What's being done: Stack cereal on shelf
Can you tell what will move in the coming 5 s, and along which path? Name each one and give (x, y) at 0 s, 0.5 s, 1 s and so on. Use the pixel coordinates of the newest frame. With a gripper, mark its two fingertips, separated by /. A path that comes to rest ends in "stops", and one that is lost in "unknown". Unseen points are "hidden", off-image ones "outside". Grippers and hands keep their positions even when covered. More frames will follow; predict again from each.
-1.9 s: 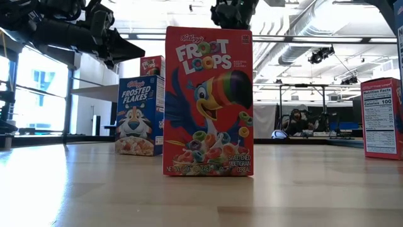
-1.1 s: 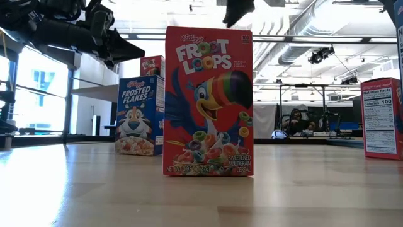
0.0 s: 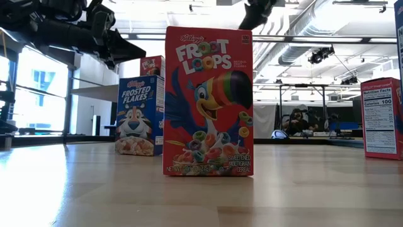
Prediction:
robot's left gripper: (146, 54)/(146, 54) (150, 51)/(150, 50) (161, 59)/(161, 58) (152, 65)/(148, 58) (143, 74)/(137, 65) (143, 73)/(137, 64) (144, 74)/(135, 62) (142, 82)/(127, 74) (143, 87)/(128, 82) (139, 86)/(124, 81) (137, 90)/(122, 84)
robot's right gripper: (236, 37)/(236, 37) (255, 40)/(255, 40) (262, 52)/(262, 52) (263, 54)/(263, 54) (263, 56)/(263, 56) stops

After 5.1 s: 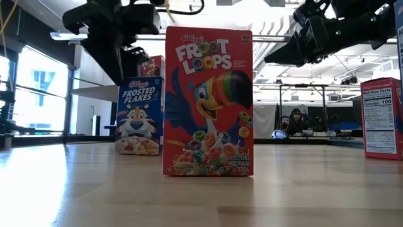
blue Frosted Flakes box: (140, 116) (140, 101) (139, 86) (139, 71) (148, 56) (150, 56) (152, 55) (152, 53) (151, 36) (182, 44) hidden
robot's left gripper: (136, 91)/(121, 85) (137, 91)/(127, 86) (135, 71)/(127, 65) (132, 53)/(125, 45) (139, 41)/(133, 33) (141, 40)/(134, 32) (144, 38)/(138, 29) (145, 37)/(139, 28) (145, 7)/outside (136, 2)/outside (136, 7)/outside
robot's right gripper: (264, 59)/(264, 59) (263, 55)/(263, 55) (263, 29)/(262, 39) outside/(230, 9) outside/(182, 5) (160, 12)/(168, 27) (159, 23)/(165, 39) (158, 26)/(162, 38) (155, 14)/(159, 26) (191, 12)/(195, 20) (198, 39)/(203, 45)

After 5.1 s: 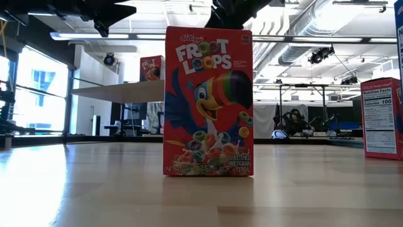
robot's left gripper: (136, 8)/outside (136, 8)/outside (143, 26)/(142, 18) (169, 57)/(169, 56) (184, 65)/(185, 65) (189, 67)/(189, 67) (188, 68)/(189, 68) (190, 64)/(190, 64) (191, 59)/(191, 58) (195, 56)/(196, 56) (184, 41)/(184, 41)
robot's right gripper: (198, 39)/(202, 45) (204, 46)/(211, 52) (214, 22)/(221, 29) (240, 37)/(240, 38) (229, 47)/(229, 47) (223, 51)/(223, 51) (221, 47)/(221, 47) (211, 54)/(211, 55) (209, 52)/(209, 52) (209, 52)/(209, 52) (207, 43)/(207, 43)

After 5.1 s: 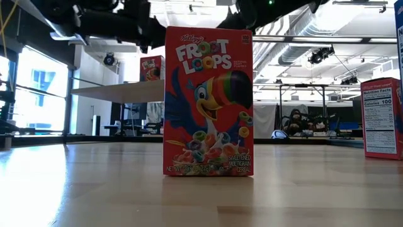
green Apple Jacks box: hidden hidden hidden hidden hidden hidden hidden hidden (281, 74) (260, 104) (256, 116)
robot's left gripper: (182, 38)/(182, 37) (181, 31)/(181, 30) (181, 33)/(181, 33) (179, 42)/(180, 41) (179, 42)/(180, 41) (179, 43)/(179, 43) (179, 44)/(179, 44) (179, 44)/(179, 44) (178, 48)/(178, 48) stops
robot's right gripper: (206, 39)/(206, 39) (208, 13)/(208, 13) (263, 13)/(263, 13) (303, 29)/(302, 44) outside outside outside outside (316, 38)/(318, 48) (267, 91)/(266, 95) (245, 67)/(245, 75)

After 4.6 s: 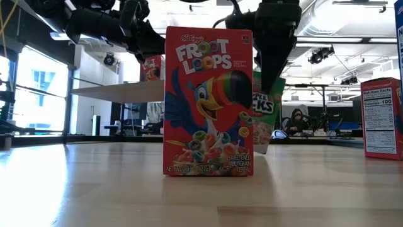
green Apple Jacks box: (255, 112) (256, 117) (256, 118) (256, 118) (254, 118) (245, 117) (240, 117) (239, 117) (234, 108) (208, 62) (162, 27)
robot's left gripper: (177, 49)/(177, 49) (177, 51)/(177, 50) (179, 43)/(179, 43) (200, 36)/(199, 32) (223, 44)/(221, 39) (227, 60)/(226, 55) (224, 73)/(224, 67) (226, 86)/(226, 82) (229, 88)/(229, 85) (202, 44)/(197, 38) (156, 12)/(152, 9)
robot's right gripper: (264, 92)/(263, 96) (249, 50)/(248, 57) (286, 75)/(285, 75) (267, 101)/(267, 101) (256, 92)/(256, 92) (246, 100)/(246, 100) (240, 96)/(240, 96) stops

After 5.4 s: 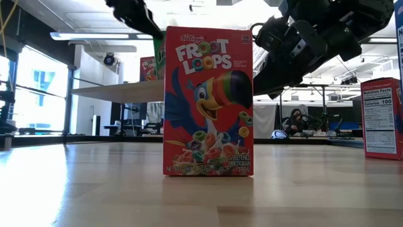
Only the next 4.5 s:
green Apple Jacks box: (171, 59) (169, 64) (168, 68) (166, 72) (167, 72) (172, 72) stops
robot's left gripper: (165, 39)/(162, 39) (165, 48)/(163, 48) (167, 34)/(165, 34) (147, 48)/(148, 48) (154, 64)/(155, 64) (163, 65)/(164, 65) (150, 52)/(150, 51) (156, 46)/(156, 46) (158, 51)/(158, 51) (158, 52)/(158, 51)
robot's right gripper: (241, 93)/(241, 93) (242, 93)/(242, 93) (242, 93)/(242, 93) (242, 93)/(242, 93) (242, 94)/(242, 94) (242, 94)/(242, 94) (243, 88)/(243, 88) (279, 65)/(278, 67) (380, 65)/(359, 72) (402, 77)/(372, 83)

